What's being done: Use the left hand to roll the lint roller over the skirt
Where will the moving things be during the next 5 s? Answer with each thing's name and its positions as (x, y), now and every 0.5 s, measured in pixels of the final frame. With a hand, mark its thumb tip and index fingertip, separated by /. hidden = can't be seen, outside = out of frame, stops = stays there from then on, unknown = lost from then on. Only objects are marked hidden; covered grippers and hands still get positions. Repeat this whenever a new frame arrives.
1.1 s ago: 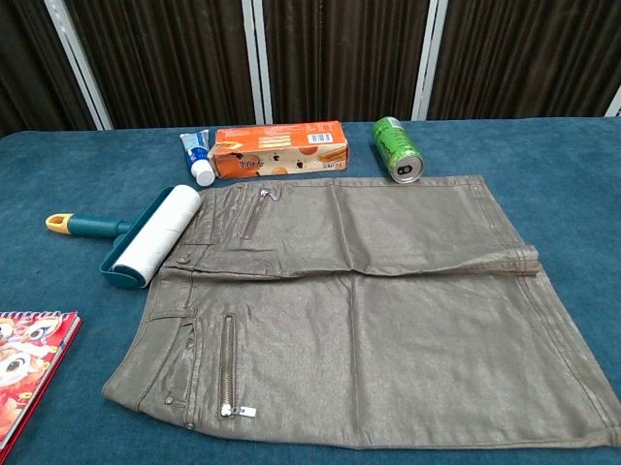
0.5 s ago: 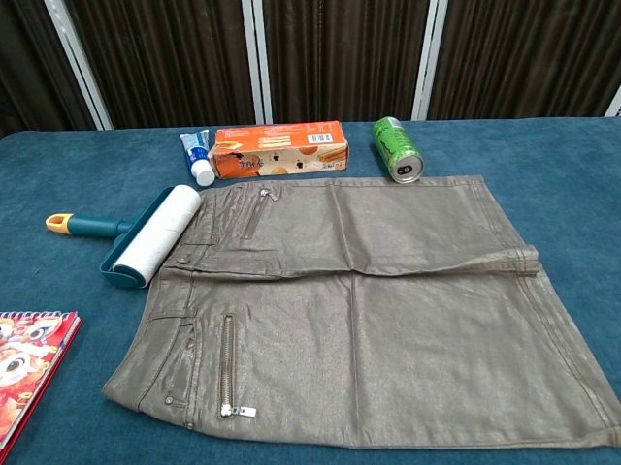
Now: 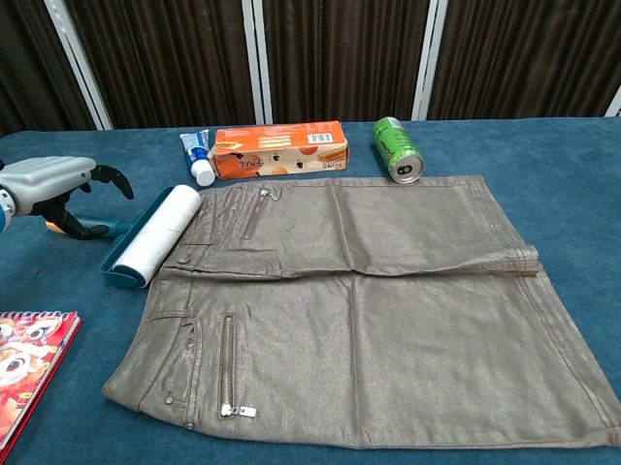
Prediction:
teal lint roller with white roll: (140, 234) (139, 234) (140, 232) (144, 228) (154, 194) (194, 204) (239, 218) (309, 234) (309, 239) (237, 224) (157, 214)
left robot hand: (107, 229)/(131, 197) (109, 235)/(132, 204) (104, 238)/(124, 211) (103, 235)/(118, 213) (113, 191)/(127, 176) (155, 190)/(169, 180) (203, 196)/(217, 186) (271, 210)/(286, 199) (269, 216)/(284, 204) (200, 204)/(215, 193) (119, 203)/(134, 193)

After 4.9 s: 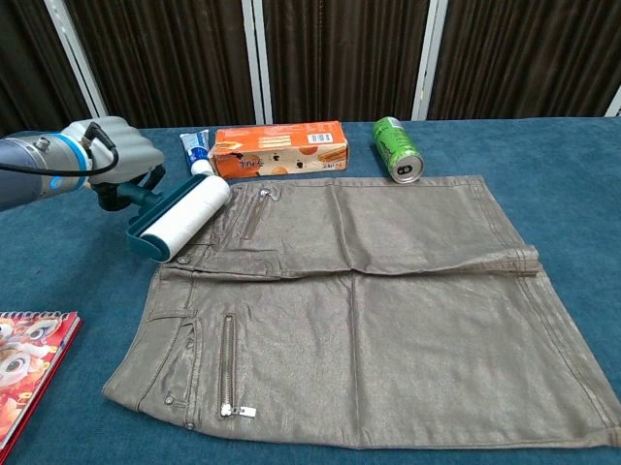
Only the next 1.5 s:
teal lint roller with white roll: (169, 213) (111, 220) (94, 230) (94, 230)
left robot hand: (130, 201)/(145, 191) (75, 215)/(89, 203) (42, 238)/(91, 175) outside

